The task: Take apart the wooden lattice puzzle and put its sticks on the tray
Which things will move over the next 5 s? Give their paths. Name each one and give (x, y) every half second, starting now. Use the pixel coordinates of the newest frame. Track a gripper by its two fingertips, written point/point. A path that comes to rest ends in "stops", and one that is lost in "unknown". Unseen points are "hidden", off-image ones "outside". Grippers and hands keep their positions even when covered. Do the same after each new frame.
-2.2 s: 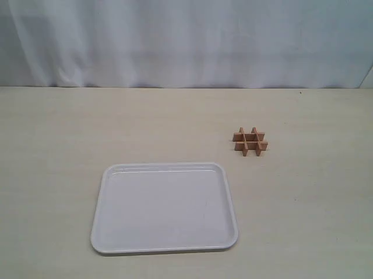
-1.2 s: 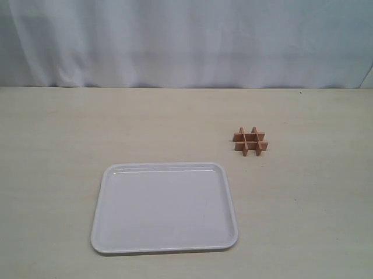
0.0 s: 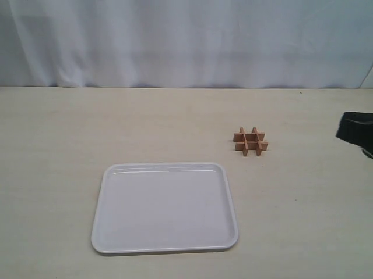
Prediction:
notched wooden stick: (256, 142) (256, 142) (256, 142) (256, 142) (256, 142) (256, 142) hidden hidden (258, 139) (261, 133) (266, 130)
robot's right gripper: (346, 120)/(349, 121) (298, 116)/(300, 116) (273, 116)/(276, 116) (268, 139)/(270, 138) (266, 154)/(275, 153) (256, 150)/(265, 149) (254, 154)/(263, 154) (258, 155)/(261, 155) (259, 153)/(262, 153) (262, 142)/(265, 142) (268, 142)/(271, 142)

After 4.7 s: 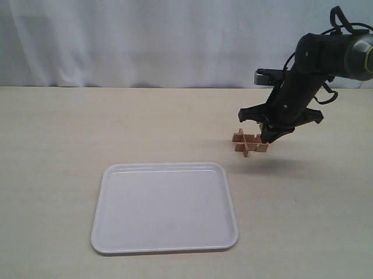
notched wooden stick: (263, 129) (267, 131) (233, 149) (198, 168) (186, 182) (186, 187) stops
robot's right gripper: (263, 140)/(266, 140) (268, 143)/(271, 143) (228, 150)/(231, 148) (195, 168)/(197, 166) (199, 195)/(202, 192) (197, 209)/(212, 188) (194, 183)/(215, 155) (232, 139)/(267, 130) (233, 157)/(266, 151) (235, 154)/(251, 153) (243, 155)/(246, 155)

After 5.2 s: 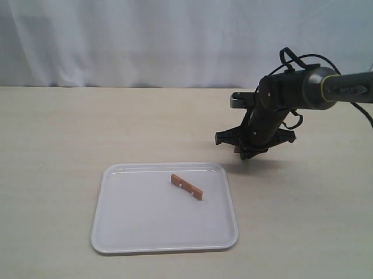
notched wooden stick: hidden hidden hidden (239, 139) (221, 135) (161, 167) (143, 181) (138, 183) stops
notched wooden stick: (251, 149) (250, 156) stops
robot's right gripper: (243, 156)/(246, 156) (243, 165)/(246, 164) (244, 159)/(247, 159) (246, 148)/(249, 148) (226, 151)/(229, 149) (170, 180)/(172, 178) (155, 198)/(158, 196) (142, 200)/(156, 188) (172, 146)/(192, 122) (273, 141)/(282, 130) (257, 151)/(270, 139)

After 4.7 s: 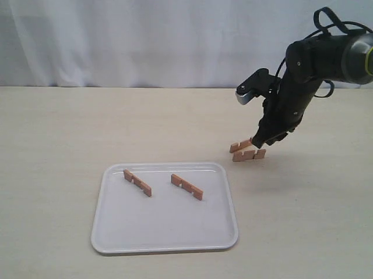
notched wooden stick: (249, 155) (249, 155) (249, 155) (249, 156) (249, 156) (250, 157) (250, 157) (250, 157) (254, 160) (257, 164) (257, 168)
robot's right gripper: (268, 142)/(277, 132) (256, 155)/(268, 142) (251, 163)/(259, 149) (257, 166)/(260, 161) (252, 166)/(262, 151) (245, 159)/(256, 145) (253, 163)/(266, 153) (250, 160)/(263, 150) (252, 163)/(263, 152) (254, 164)/(264, 153) (260, 158)/(273, 149)

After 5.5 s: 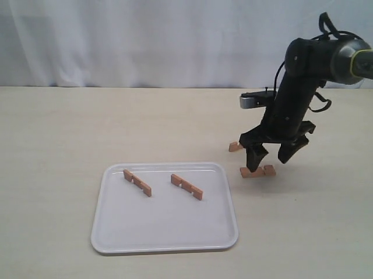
notched wooden stick: (258, 171) (257, 172) (256, 172) (256, 173) (259, 172) (244, 179) (194, 196) (160, 206) (158, 210) (156, 216) (156, 216)
robot's right gripper: (251, 167)/(280, 160) (242, 172)/(277, 168) (244, 170)/(280, 170) (237, 171)/(271, 170) (238, 174)/(272, 173) (234, 160)/(270, 160) (156, 214)/(191, 199) (138, 217)/(171, 196) (136, 216)/(170, 194) (127, 209)/(172, 187) (151, 163)/(194, 137)

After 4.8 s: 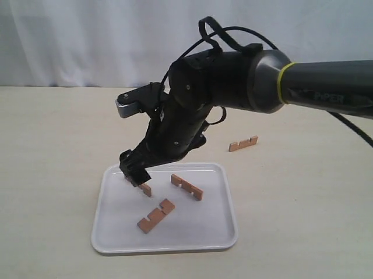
notched wooden stick: (244, 144) (244, 144) (244, 144) (244, 144) (244, 144) (244, 144) (244, 144) (242, 139) (239, 128) hidden hidden
robot's right gripper: (131, 184)/(175, 159) (194, 139)/(236, 120) (227, 137)/(268, 124) (225, 137)/(261, 127) (224, 147)/(258, 136) (223, 147)/(257, 136) (227, 152)/(254, 144) (229, 146)/(257, 139) (208, 152)/(237, 137) (155, 186)/(182, 162) (141, 193)/(169, 171)

